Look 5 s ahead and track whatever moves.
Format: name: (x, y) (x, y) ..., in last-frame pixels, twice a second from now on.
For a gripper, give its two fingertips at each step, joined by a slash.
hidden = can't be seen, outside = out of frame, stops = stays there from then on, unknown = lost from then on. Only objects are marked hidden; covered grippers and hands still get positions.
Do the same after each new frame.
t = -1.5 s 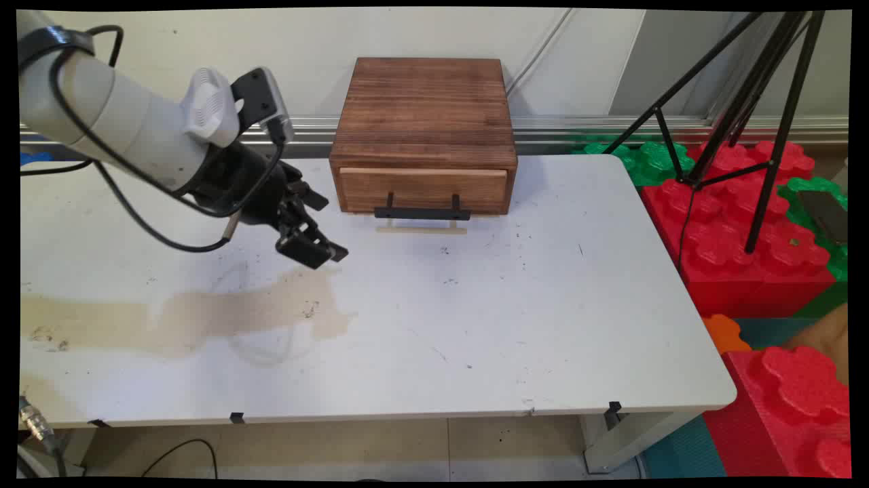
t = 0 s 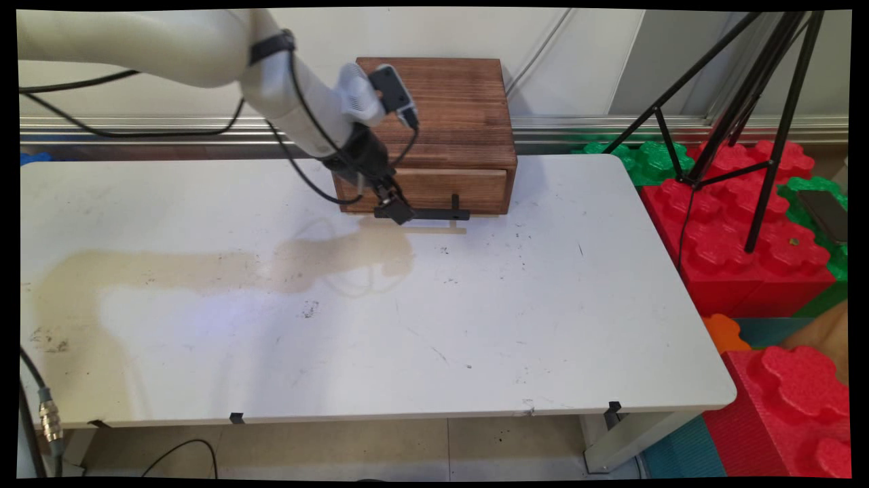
wooden drawer with black handle: (424, 141) (424, 141) (424, 141) (424, 141) (423, 145) (423, 155) (422, 170) (421, 190) (420, 207) (419, 221) (418, 235)
blue packet: hidden hidden hidden hidden hidden hidden hidden (433, 171) (433, 177) (433, 190) (433, 202)
black robot gripper: (406, 218)/(388, 182) (428, 225)/(410, 189) (441, 237)/(421, 198) (445, 245)/(425, 205) (447, 256)/(426, 214) (447, 271)/(426, 227) (448, 291)/(426, 245) (450, 318)/(428, 270) (452, 344)/(430, 292) (455, 365)/(432, 311) (459, 386)/(434, 330)

